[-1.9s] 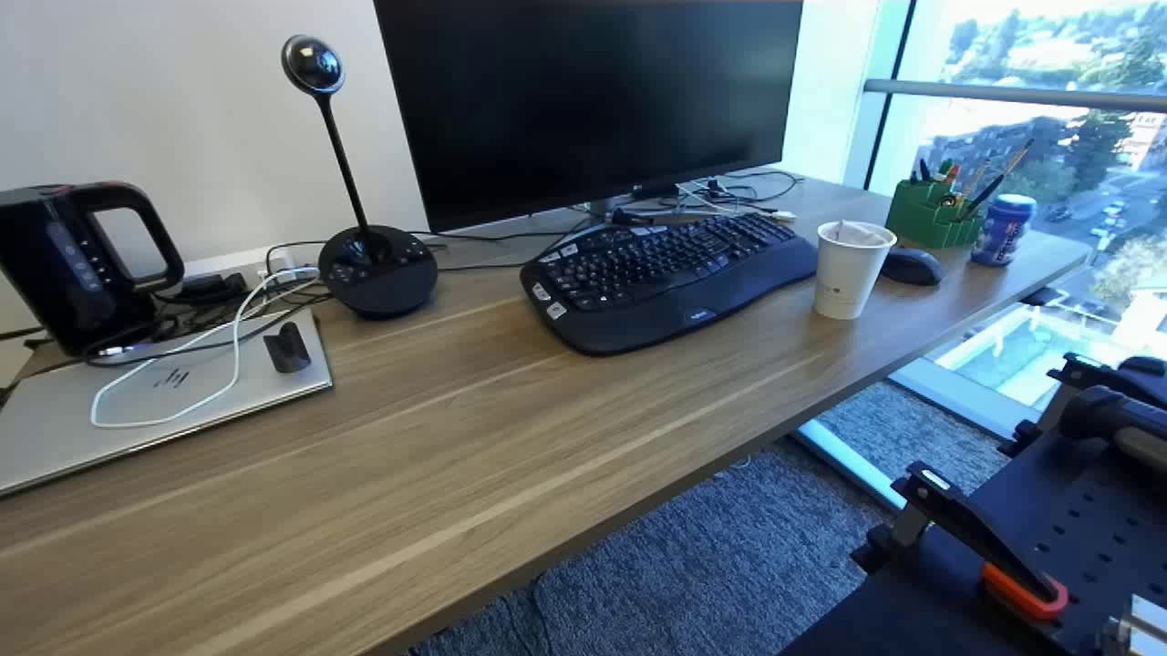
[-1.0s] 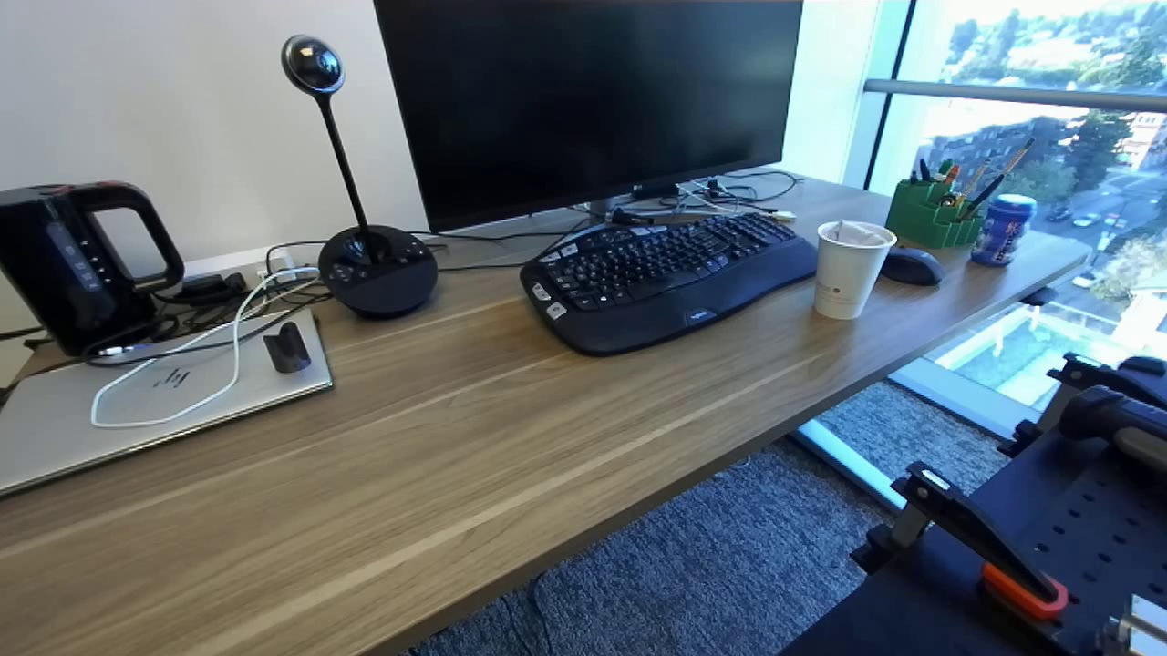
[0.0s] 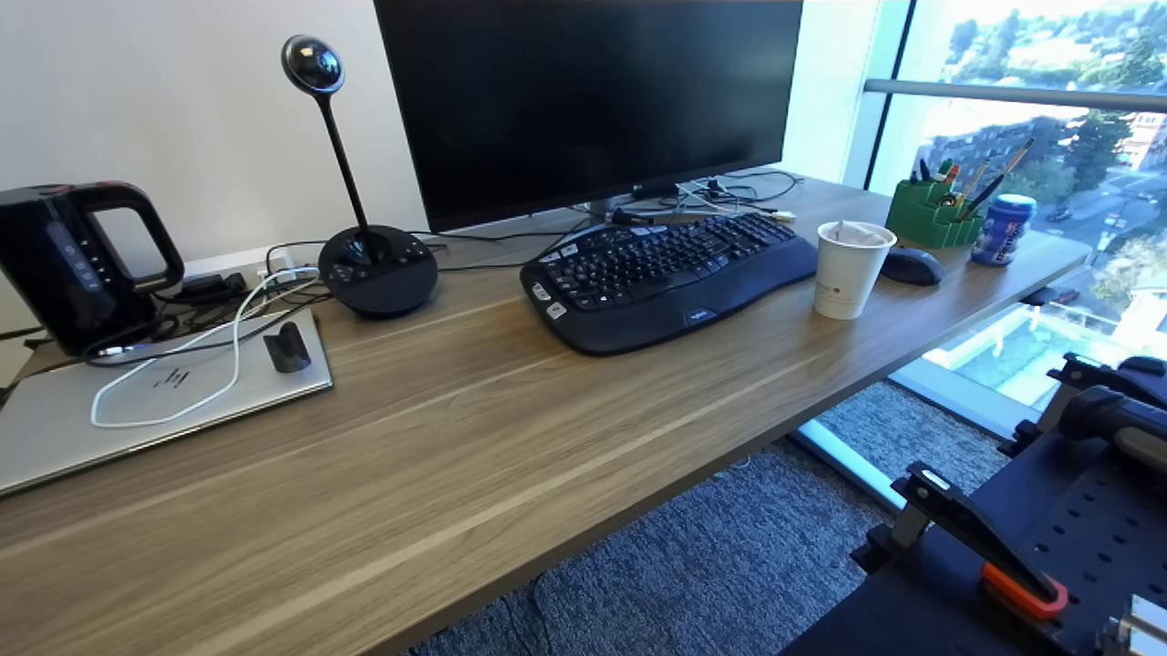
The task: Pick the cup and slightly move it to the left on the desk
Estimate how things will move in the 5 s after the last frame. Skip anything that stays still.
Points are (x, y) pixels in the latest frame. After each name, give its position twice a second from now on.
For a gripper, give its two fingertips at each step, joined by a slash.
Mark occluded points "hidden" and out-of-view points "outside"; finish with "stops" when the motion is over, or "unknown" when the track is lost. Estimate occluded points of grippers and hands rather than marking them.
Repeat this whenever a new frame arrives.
gripper: outside outside outside outside outside outside outside outside outside outside (1117, 10)/(1024, 24)

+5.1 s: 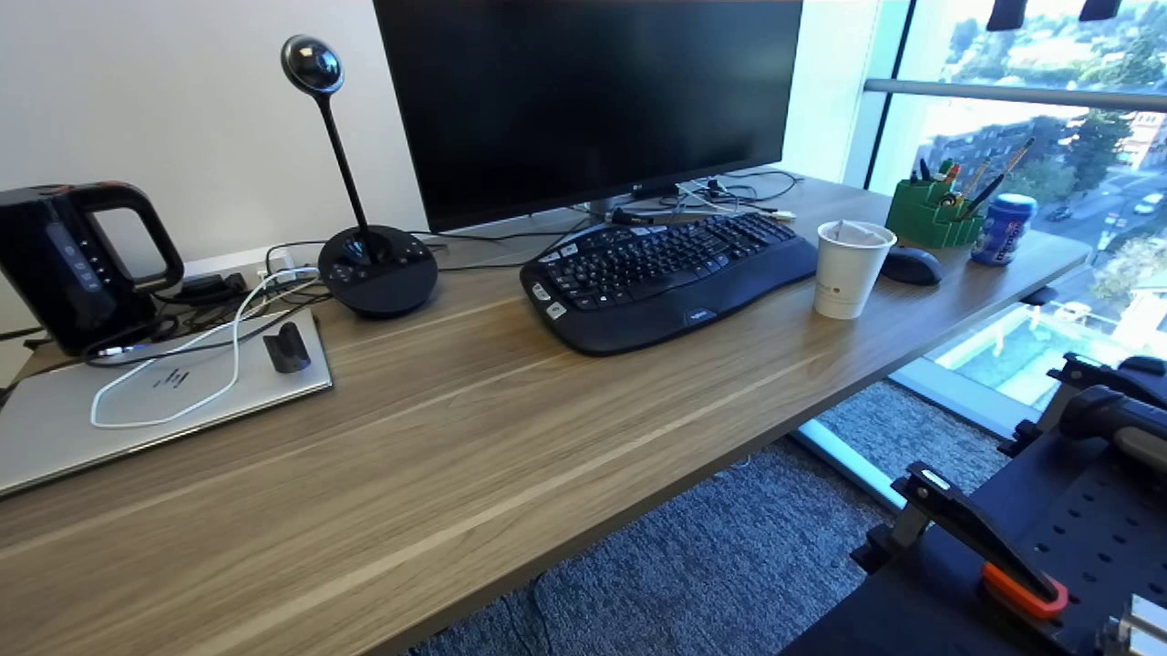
gripper: (1092, 21)/(1007, 32) (1061, 32)/(998, 29) (1050, 23)/(993, 13) (1034, 36)/(971, 37) (971, 110)/(909, 118) (950, 132)/(889, 141) (935, 145)/(874, 155) (918, 157)/(859, 167) (913, 175)/(856, 186) (908, 184)/(854, 200) (894, 191)/(842, 208)

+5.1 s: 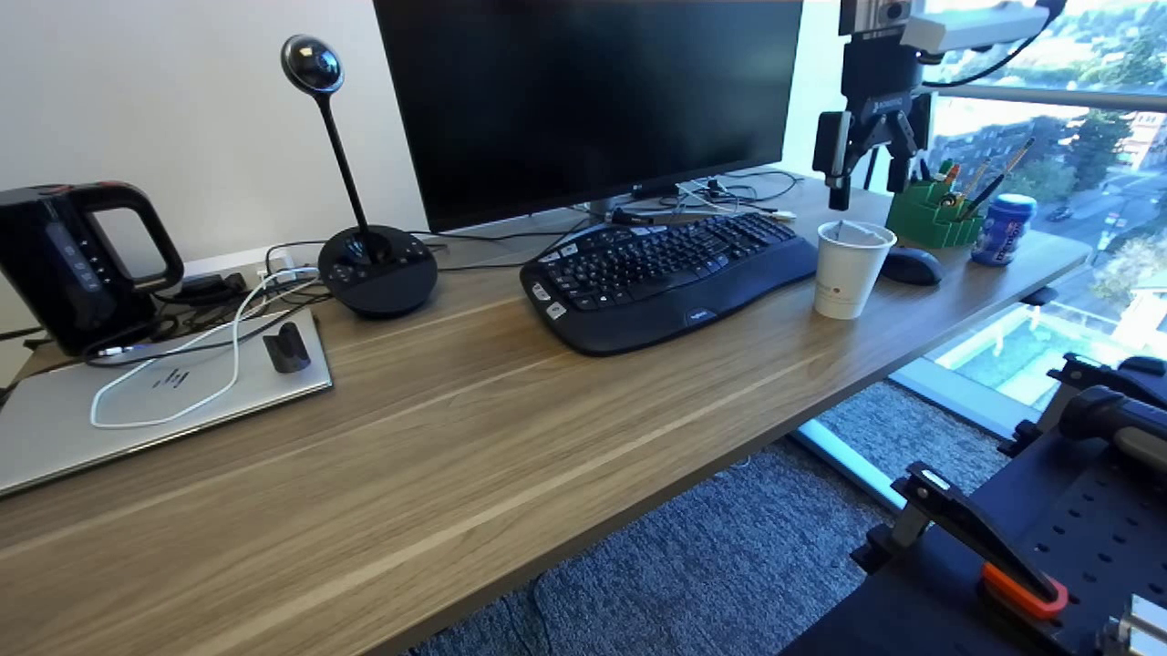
gripper: (893, 192)/(841, 209) (886, 198)/(833, 216) (880, 200)/(829, 216) (883, 204)/(831, 221) (886, 211)/(833, 228) (877, 217)/(824, 234) (868, 216)/(810, 232) (875, 210)/(816, 226) (881, 215)/(823, 232) (879, 216)/(821, 234) (872, 220)/(819, 237)

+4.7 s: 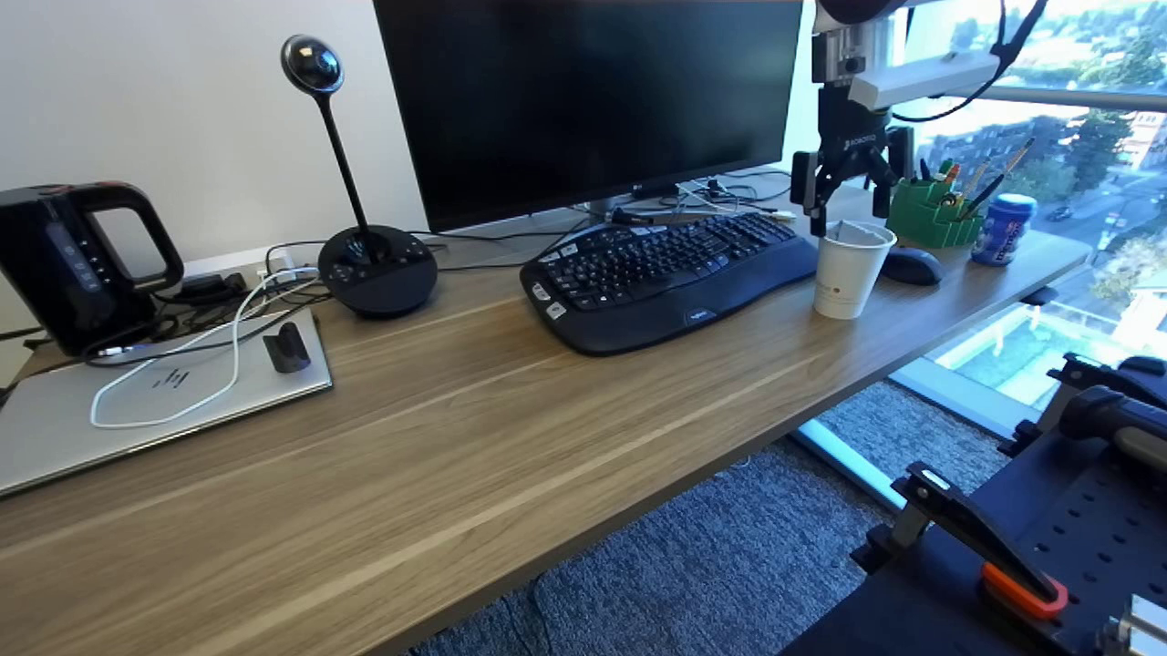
white paper cup: (850, 268) (850, 268) (853, 268) (860, 266) (866, 262) (858, 252) (873, 264) (876, 270) (874, 273) (857, 263) (836, 250)
gripper: (877, 217)/(820, 235) (869, 222)/(820, 238) (863, 227)/(825, 239) (850, 234)/(838, 239) (843, 236)/(841, 237) (835, 225)/(832, 226) (846, 229)/(844, 230) (861, 260)/(859, 261) (860, 253)/(858, 254) (844, 212)/(842, 213) (828, 197)/(826, 198)

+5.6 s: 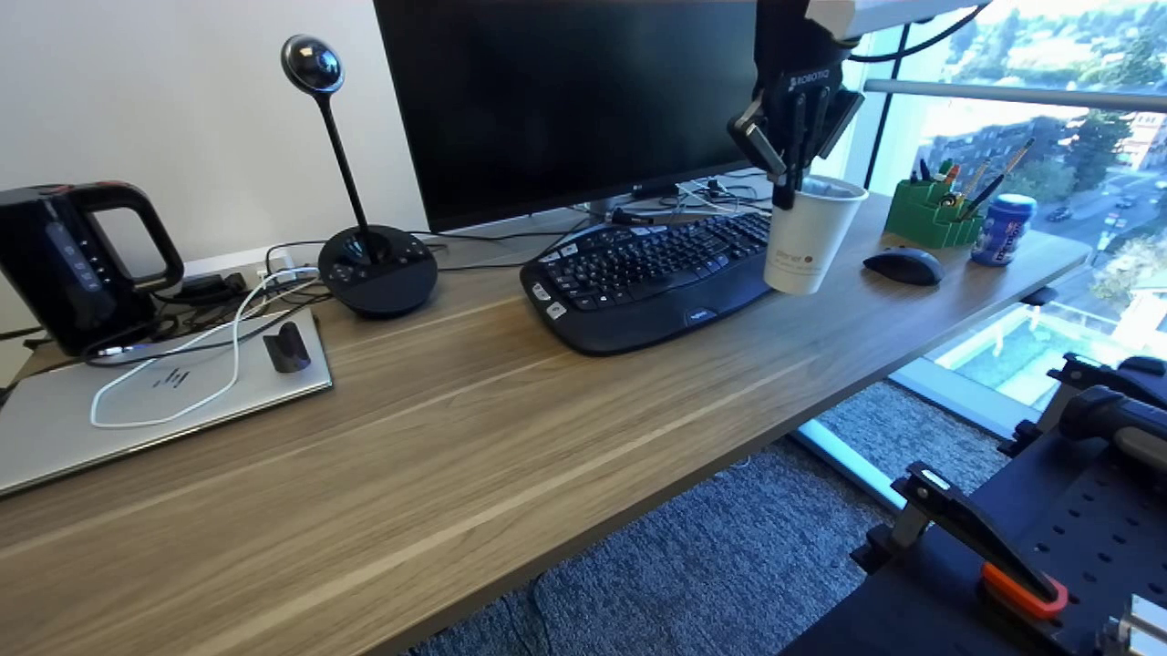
white paper cup: (810, 233) (794, 243) (788, 255) (783, 269) (791, 286) (800, 301) (800, 315) (795, 324) stops
gripper: (785, 203)/(782, 204) (768, 216)/(765, 217) (768, 226)/(765, 227) (761, 242)/(758, 243) (769, 261)/(766, 262) (777, 278)/(775, 279) (782, 279)/(774, 285) (798, 264)/(758, 290) (835, 217)/(775, 247) (893, 164)/(822, 185) (933, 170)/(855, 190)

